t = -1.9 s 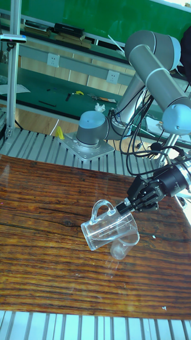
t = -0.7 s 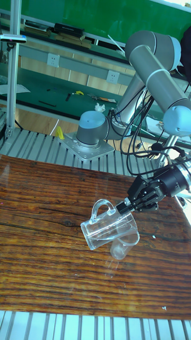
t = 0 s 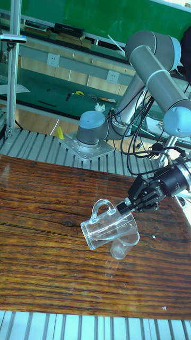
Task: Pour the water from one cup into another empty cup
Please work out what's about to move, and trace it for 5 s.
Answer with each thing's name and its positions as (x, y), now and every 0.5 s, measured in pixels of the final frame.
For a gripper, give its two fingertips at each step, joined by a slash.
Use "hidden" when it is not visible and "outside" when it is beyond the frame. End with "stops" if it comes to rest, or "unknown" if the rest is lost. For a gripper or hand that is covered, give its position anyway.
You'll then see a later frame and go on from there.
clear mug with handle: (109, 226) (109, 226) (109, 226) (110, 226) (110, 226) (111, 227) (111, 227) (112, 228) (113, 227) (114, 227) (113, 226)

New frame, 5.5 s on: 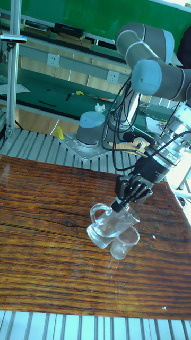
clear mug with handle: (112, 224) (114, 222) (116, 220) (109, 219) (102, 217) (98, 214) (96, 210) (96, 208) (95, 205) (93, 201) (93, 200)
clear plastic cup: (124, 241) (127, 241) (129, 240) (127, 240) (125, 240) stops
black two-finger gripper: (113, 208)/(116, 211) (112, 207)/(116, 209) (112, 206)/(115, 208) (104, 205)/(107, 207) (96, 204)/(100, 205) (92, 203)/(95, 204) (88, 203)/(91, 203) (88, 202)/(91, 201) (87, 199)/(90, 199) (85, 196)/(88, 195) (85, 195)/(88, 194)

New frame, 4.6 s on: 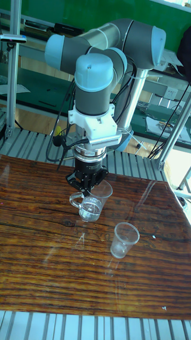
clear mug with handle: (93, 201) (93, 200) (93, 200) (94, 201) (95, 202) (95, 204) (95, 205) (95, 207) (94, 207) stops
black two-finger gripper: (85, 196)/(88, 195) (86, 195)/(89, 194) (86, 196)/(89, 195) (86, 197)/(89, 196) (87, 198)/(90, 197) (87, 199)/(90, 198) (87, 201)/(90, 200) (87, 202)/(90, 201) (87, 203)/(90, 202) stops

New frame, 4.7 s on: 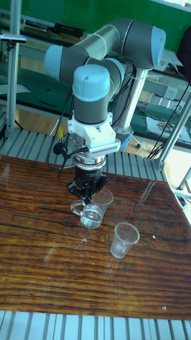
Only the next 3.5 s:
black two-finger gripper: (86, 203)/(89, 202) (86, 204)/(90, 202) (85, 205)/(92, 202) (84, 205)/(93, 202) (82, 202)/(93, 199) (85, 199)/(96, 196) (94, 199)/(102, 198) (106, 203)/(109, 204)

